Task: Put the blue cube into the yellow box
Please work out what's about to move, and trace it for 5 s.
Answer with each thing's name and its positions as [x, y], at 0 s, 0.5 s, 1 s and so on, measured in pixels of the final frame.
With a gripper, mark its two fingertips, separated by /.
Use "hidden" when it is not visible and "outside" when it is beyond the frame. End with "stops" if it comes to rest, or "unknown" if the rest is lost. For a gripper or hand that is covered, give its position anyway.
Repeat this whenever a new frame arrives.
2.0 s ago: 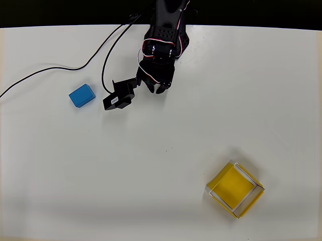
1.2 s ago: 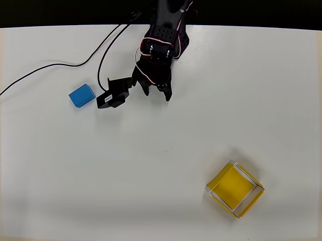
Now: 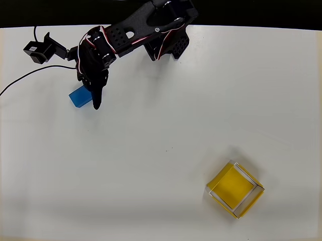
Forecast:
blue cube: [82, 96] [82, 96] [82, 96] [82, 96] [83, 97] [84, 98] [85, 97] [87, 97] [80, 104] [91, 131] [117, 162]
gripper: [80, 81]/[93, 108] [74, 82]/[84, 109] [73, 84]/[82, 111] [74, 89]/[83, 114] [75, 94]/[83, 112] [82, 93]/[89, 106] [83, 93]/[90, 103] [85, 93]/[92, 103] [79, 100]/[87, 110] [78, 130]/[89, 139] [107, 164]/[121, 170]

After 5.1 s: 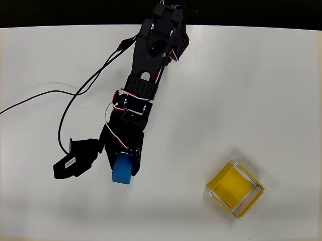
blue cube: [123, 168] [170, 198] [208, 214] [226, 214] [234, 204] [237, 195] [241, 185] stops
gripper: [114, 171]/[129, 176] [158, 206]/[175, 205] [200, 225]/[216, 221] [222, 225]/[237, 220] [230, 213]/[244, 208] [230, 204]/[244, 200] [233, 202]/[252, 196] [204, 210]/[209, 209] [150, 175]/[150, 175] [157, 135]/[157, 135] [158, 112]/[158, 112]

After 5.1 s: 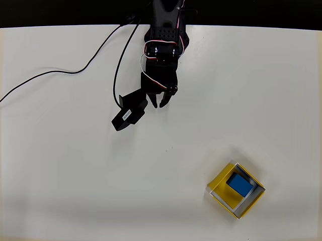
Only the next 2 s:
gripper: [157, 108]/[157, 108] [158, 96]/[158, 96] stops

